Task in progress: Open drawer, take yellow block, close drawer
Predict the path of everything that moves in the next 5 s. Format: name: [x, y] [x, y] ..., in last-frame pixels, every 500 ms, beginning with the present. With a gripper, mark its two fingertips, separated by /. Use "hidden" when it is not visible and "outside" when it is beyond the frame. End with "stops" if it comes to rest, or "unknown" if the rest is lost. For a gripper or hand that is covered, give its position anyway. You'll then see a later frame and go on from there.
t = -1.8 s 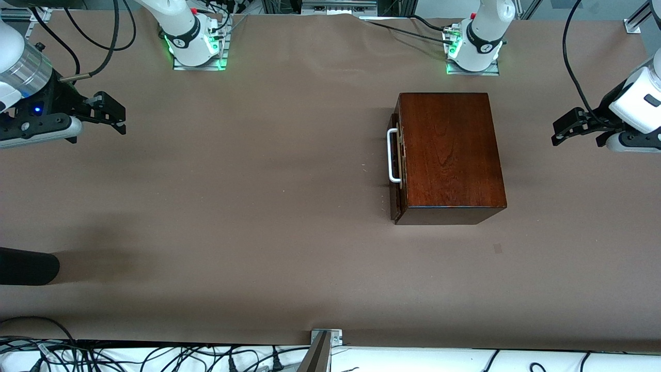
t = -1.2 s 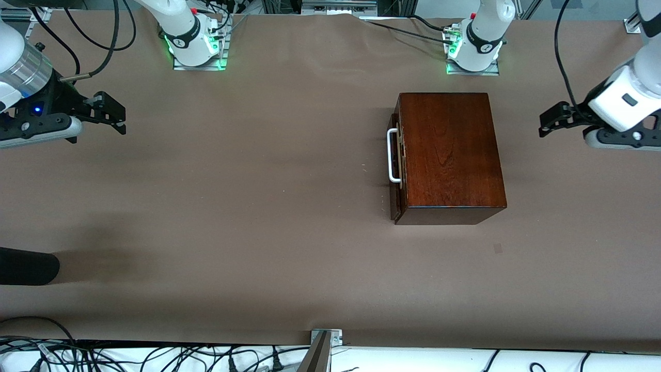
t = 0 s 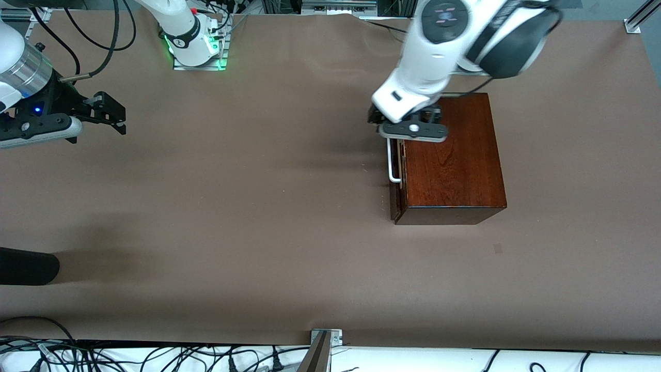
wooden drawer with white handle: [441, 157] [441, 157] [441, 157] [441, 157] [441, 157] [441, 157] [437, 157] [419, 157] [406, 157] stops
robot's left gripper: [382, 125]/[418, 128] [359, 133]/[391, 134] [360, 141]/[390, 142] [365, 147]/[395, 147] [366, 151]/[396, 150] [364, 154]/[393, 152] [360, 154]/[388, 152] [343, 153]/[371, 151] [326, 154]/[354, 152] [322, 154]/[351, 152] [352, 140]/[387, 142]
robot's right gripper: [77, 139]/[122, 132] [77, 139]/[122, 132] [77, 139]/[122, 132] [77, 139]/[122, 132] [77, 139]/[122, 132] [77, 140]/[122, 132] [77, 140]/[122, 132] [78, 139]/[123, 132] [87, 141]/[131, 132] [97, 157]/[140, 148] [119, 155]/[160, 144]

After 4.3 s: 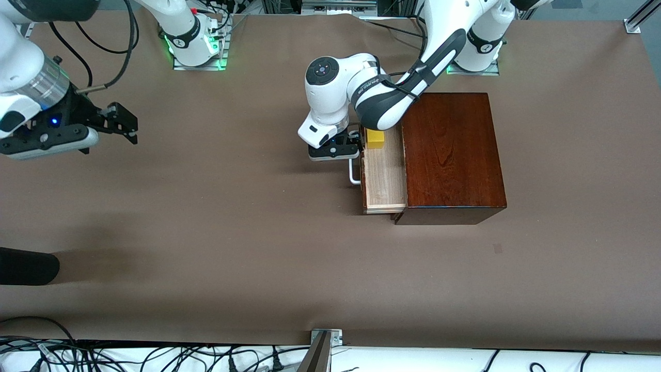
yellow block: [375, 136] hidden hidden [375, 136] [375, 136] [375, 136] [375, 136] [375, 136] [375, 136] [376, 134] [354, 132]
robot's left gripper: [322, 155]/[351, 153] [330, 146]/[361, 147] [403, 144]/[443, 147] [483, 152]/[526, 158] [532, 144]/[575, 152] [538, 142]/[581, 150] stops
robot's right gripper: [89, 150]/[134, 141] [103, 156]/[145, 146] [163, 148]/[201, 130] [267, 117]/[292, 90] [339, 114]/[349, 87] [377, 126]/[378, 100] [379, 138]/[377, 112] [375, 141]/[373, 116] [372, 145]/[370, 121] [371, 144]/[370, 129] [362, 134]/[363, 117]

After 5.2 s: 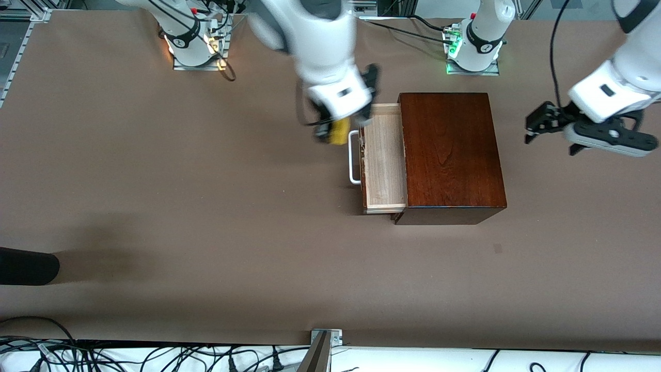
wooden drawer with white handle: [402, 157] [402, 157] [402, 157] [402, 157] [402, 157] [410, 157] [424, 157] [437, 157] stops
yellow block: [338, 131] [252, 156] [166, 182] [163, 193] [176, 190] [185, 186] [192, 184] stops
robot's left gripper: [530, 139]/[572, 150] [451, 124]/[483, 147] [371, 108]/[393, 135] [340, 126]/[347, 156] [340, 133]/[336, 160] [351, 135]/[348, 162] [371, 134]/[369, 161] [386, 134]/[385, 162] [389, 135]/[389, 163] [400, 140]/[406, 171] [446, 143]/[478, 166]
robot's right gripper: [327, 141]/[331, 122] [190, 197]/[206, 178] [141, 189]/[160, 176] [151, 194]/[168, 186] [167, 188]/[183, 184] [179, 182]/[195, 180] [185, 182]/[200, 180] [181, 184]/[202, 182] [160, 185]/[190, 180] [106, 153]/[146, 146] [81, 135]/[125, 127]

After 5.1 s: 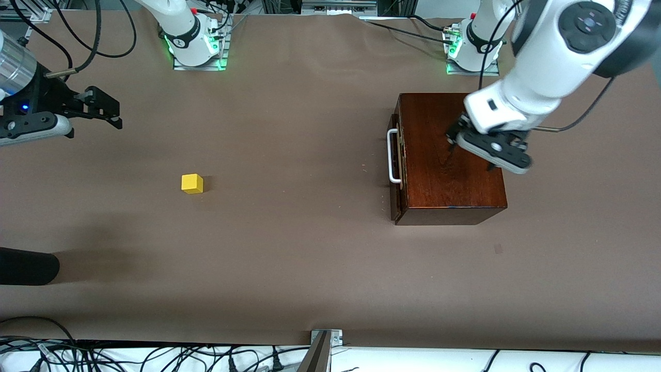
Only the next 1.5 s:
robot's left gripper: [456, 148]/[492, 166] [532, 156]/[571, 158] [563, 135]/[605, 133] [554, 135]/[596, 135]

